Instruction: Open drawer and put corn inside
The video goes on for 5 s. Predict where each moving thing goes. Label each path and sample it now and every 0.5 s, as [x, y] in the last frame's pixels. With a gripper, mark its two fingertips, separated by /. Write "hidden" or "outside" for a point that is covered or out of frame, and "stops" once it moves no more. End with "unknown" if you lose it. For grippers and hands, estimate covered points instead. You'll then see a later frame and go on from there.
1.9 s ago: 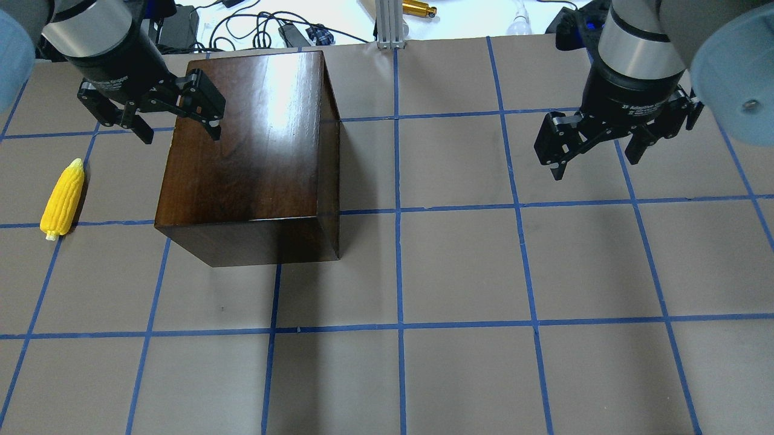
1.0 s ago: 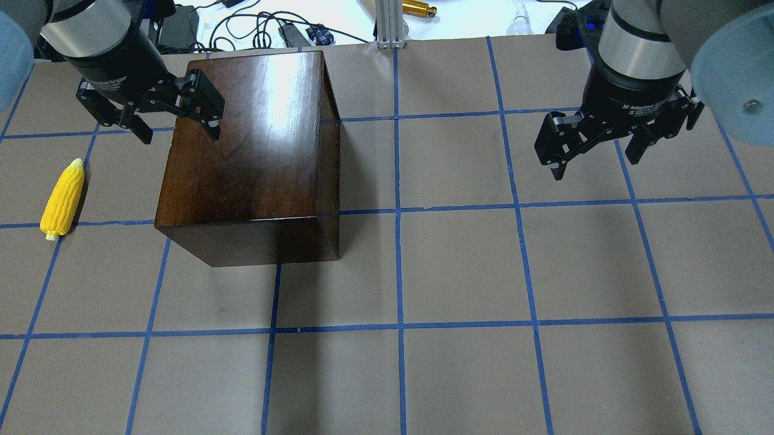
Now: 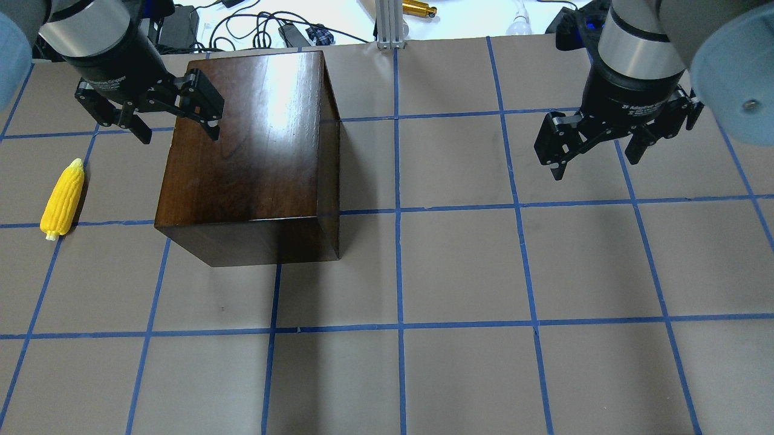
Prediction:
robot's left gripper: [153, 139]/[215, 135] [151, 138]/[213, 135] [122, 137]/[184, 132] [48, 142]/[108, 134] [0, 154]/[57, 148] [30, 166]/[79, 160] [63, 175]/[106, 169] [85, 180]/[125, 174] [116, 163]/[149, 152] [136, 160]/[168, 148] [148, 163]/[178, 152]

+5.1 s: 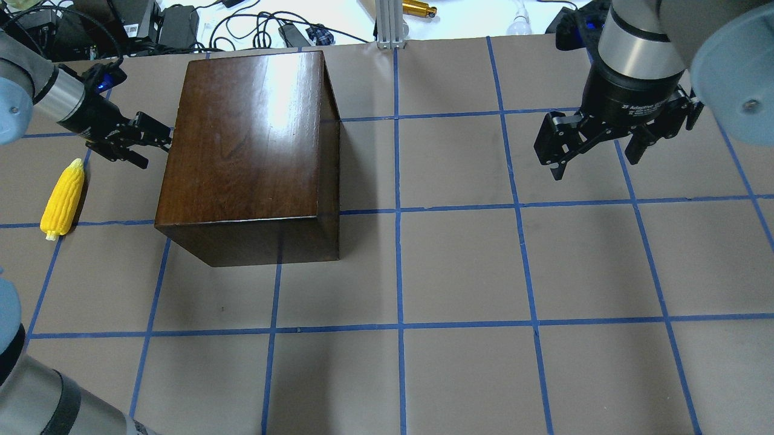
wooden drawer with pale interior: [250, 160] [250, 160] [245, 160] [231, 160] [209, 160] [188, 161] [181, 162] stops
robot's left gripper: [149, 164]/[180, 154] [155, 171]/[185, 159] [152, 171]/[182, 160] [135, 176]/[165, 164] [109, 183]/[140, 170] [89, 189]/[119, 175] [79, 191]/[109, 176] [64, 182]/[97, 168] [18, 168]/[58, 163] [25, 179]/[62, 181] [39, 198]/[74, 202]

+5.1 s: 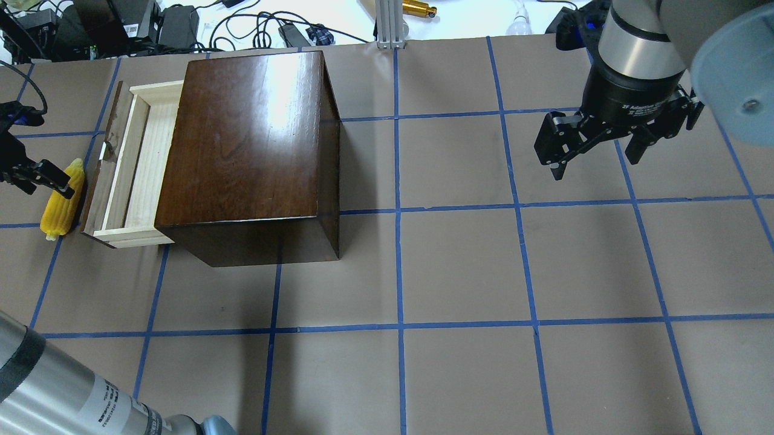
yellow corn cob: [63, 199] [63, 199] [64, 199] [64, 199] [64, 199] [49, 179] [32, 156] [52, 140] [111, 108] [124, 112] [141, 149]
robot's left gripper: [42, 202]/[77, 206] [51, 211]/[85, 215] [56, 212]/[85, 215] [64, 214]/[81, 216] [63, 213]/[79, 215] [59, 205]/[61, 206] [48, 182]/[51, 182] [81, 151]/[84, 151] [136, 136]/[139, 135] [135, 138]/[151, 137] [116, 134]/[159, 130]

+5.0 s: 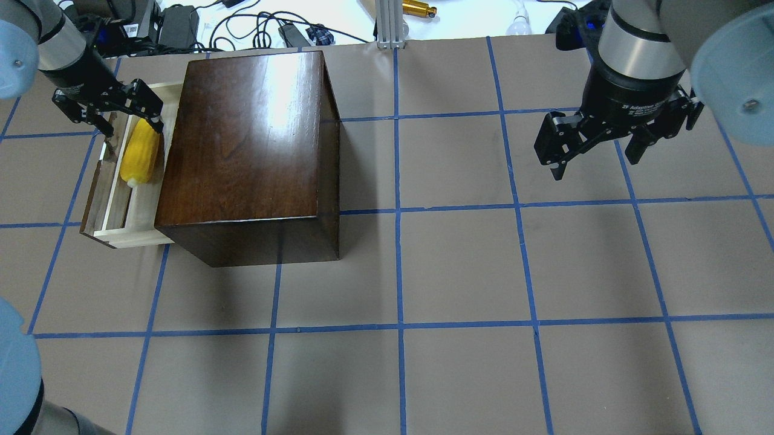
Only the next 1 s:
robot's left gripper: [117, 134]/[159, 131] [112, 120]/[164, 117] [165, 125]/[225, 122]

